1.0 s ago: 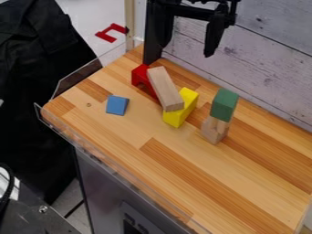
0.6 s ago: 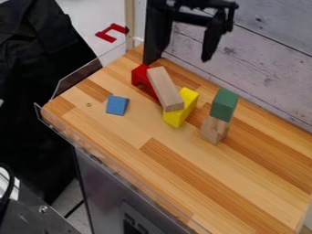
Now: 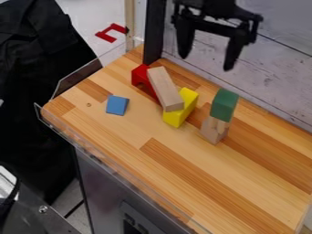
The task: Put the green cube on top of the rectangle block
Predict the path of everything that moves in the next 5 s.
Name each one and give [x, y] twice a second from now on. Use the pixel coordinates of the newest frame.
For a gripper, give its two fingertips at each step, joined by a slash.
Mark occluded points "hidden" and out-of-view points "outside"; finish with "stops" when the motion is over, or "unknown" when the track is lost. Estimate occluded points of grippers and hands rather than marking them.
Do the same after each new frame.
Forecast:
green cube: [224, 105] [224, 105] [224, 105] [224, 105] [224, 105] [210, 82] [183, 63] [157, 72] [161, 74] [164, 77] [167, 80]
black robot gripper: [183, 59]/[227, 70] [200, 79]/[243, 92] [203, 93]/[245, 106] [205, 100]/[241, 111] [208, 106]/[237, 115] [195, 87]/[223, 93] [169, 70]/[197, 72] [149, 81]/[174, 78] [156, 82]/[178, 79] [158, 84]/[181, 80] [158, 88]/[184, 83]

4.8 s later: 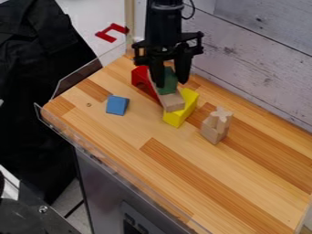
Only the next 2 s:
black robot gripper: [160, 88]/[183, 84] [154, 88]/[186, 82] [146, 65]/[182, 58] [168, 75]/[208, 75] [190, 85]/[235, 92]

